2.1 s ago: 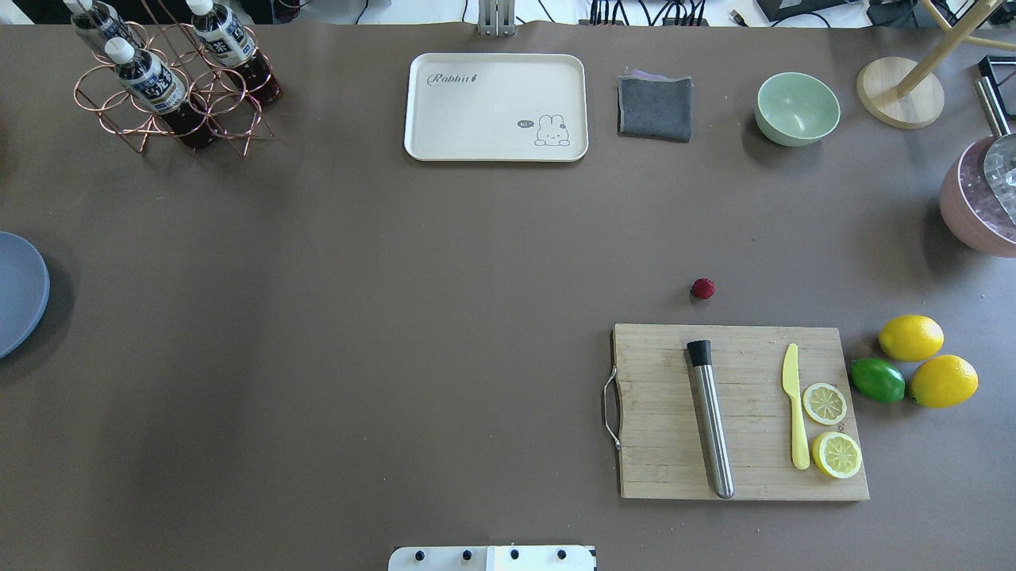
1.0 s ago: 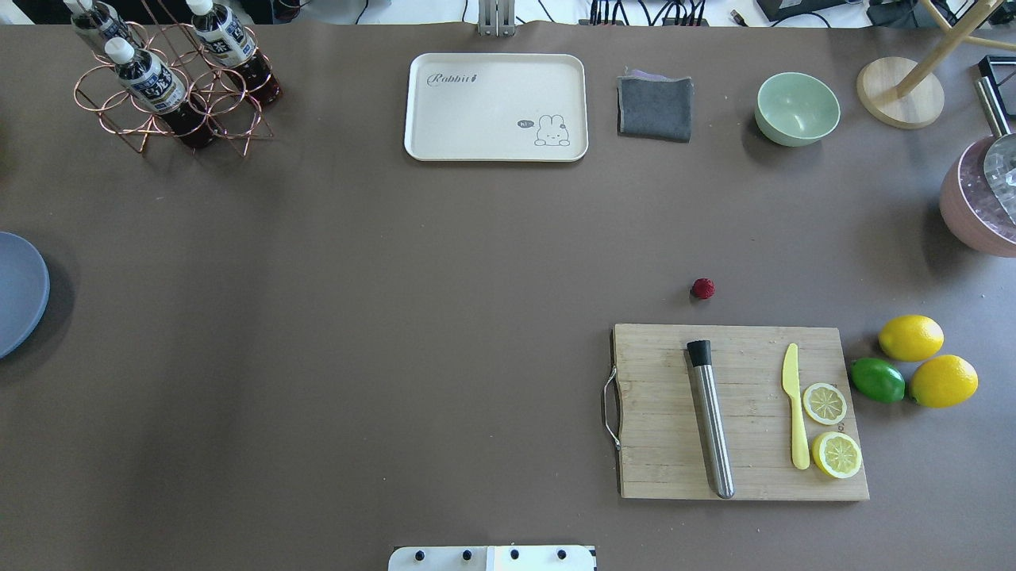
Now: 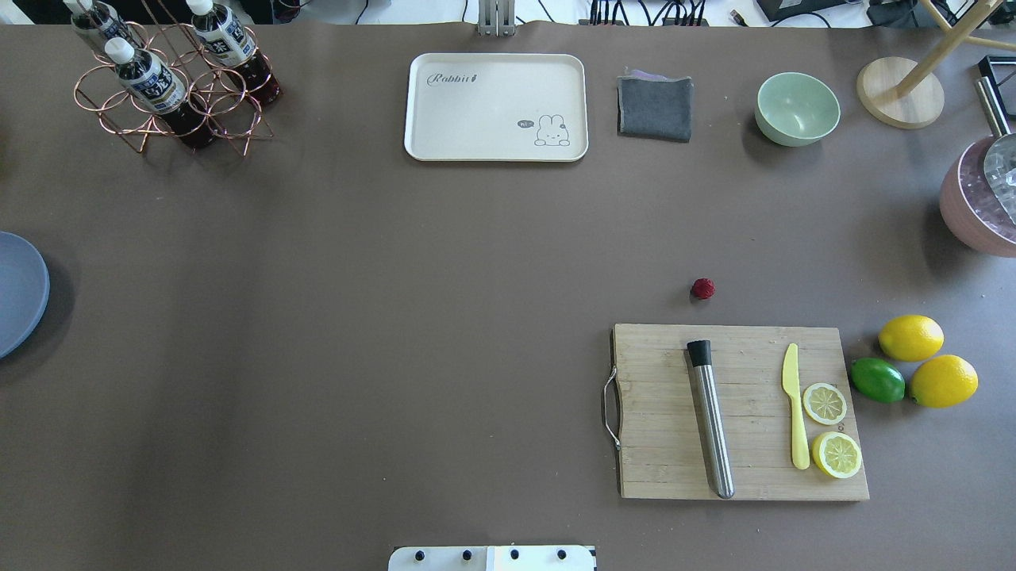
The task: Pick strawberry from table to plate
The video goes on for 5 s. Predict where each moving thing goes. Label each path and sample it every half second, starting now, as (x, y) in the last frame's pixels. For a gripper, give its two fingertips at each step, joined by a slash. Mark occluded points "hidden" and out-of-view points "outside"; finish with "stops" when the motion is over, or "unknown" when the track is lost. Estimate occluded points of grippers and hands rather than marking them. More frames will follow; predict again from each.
blue plate: (0, 300) (0, 300) (0, 300) (0, 300) (0, 300) (0, 300) (0, 300) (0, 301) (19, 290) (101, 258) (269, 274)
robot's left gripper: outside outside outside outside outside outside outside outside outside (25, 246)/(27, 246) (193, 268)/(194, 268)

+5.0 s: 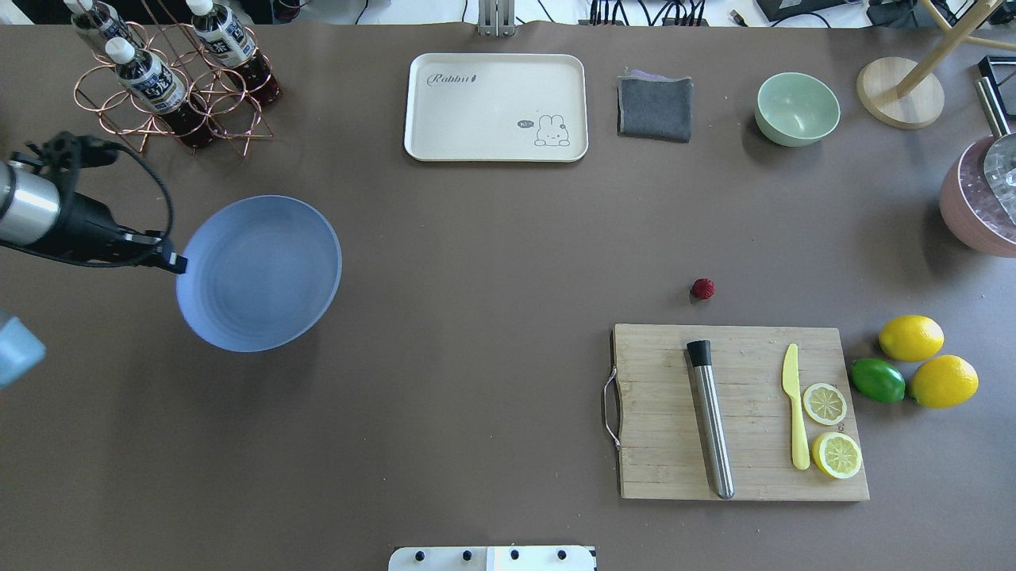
blue plate: (259, 273) (403, 295) (484, 329) (499, 340) stops
red strawberry: (702, 289) (702, 289) (702, 289) (702, 289) (702, 289) (702, 289) (702, 289) (702, 289) (685, 282) (609, 276) (525, 331)
robot's left gripper: (180, 266)/(181, 266) (343, 288)/(345, 288) (404, 328)/(406, 327) (422, 341)/(424, 341) (397, 327)/(439, 323) (343, 279)/(392, 274) (254, 239)/(304, 240) (240, 235)/(291, 236) (236, 234)/(288, 236) (152, 221)/(204, 227) (93, 207)/(146, 219)
robot's right gripper: outside outside outside outside (962, 209)/(1009, 191) (805, 230)/(857, 221) (691, 275)/(743, 268) (683, 291)/(728, 285) (685, 289)/(702, 286) (601, 276)/(620, 276) (503, 334)/(523, 335)

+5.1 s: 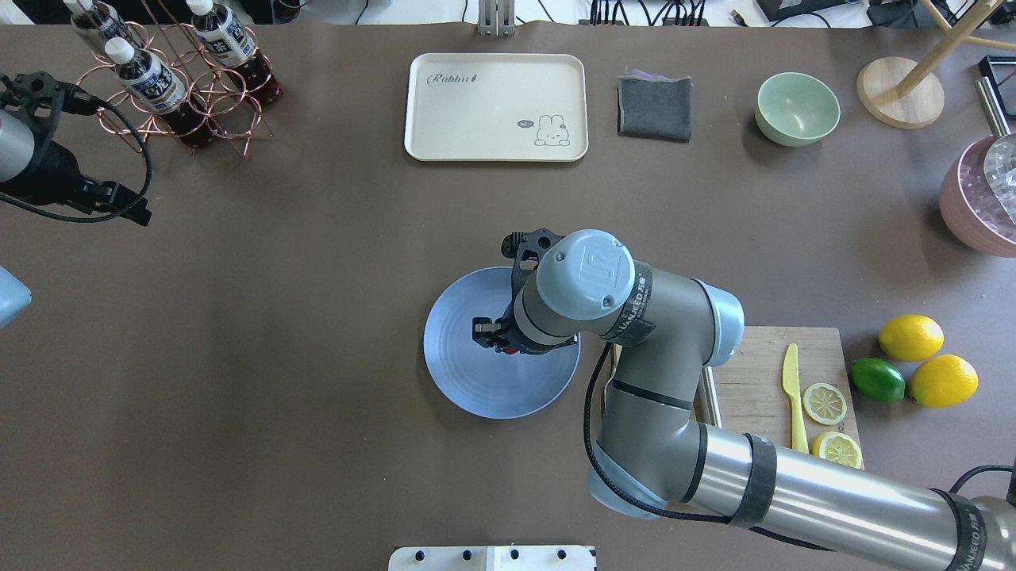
robot's left gripper: (91, 207)/(144, 219) (89, 206)/(143, 218) (87, 206)/(143, 218) (48, 191)/(113, 201) outside/(6, 176) outside outside stops
robot's right gripper: (499, 343)/(519, 343) (496, 351)/(518, 352) (479, 347)/(535, 349) (561, 262)/(621, 268) (789, 198)/(847, 188) (1005, 199)/outside outside stops

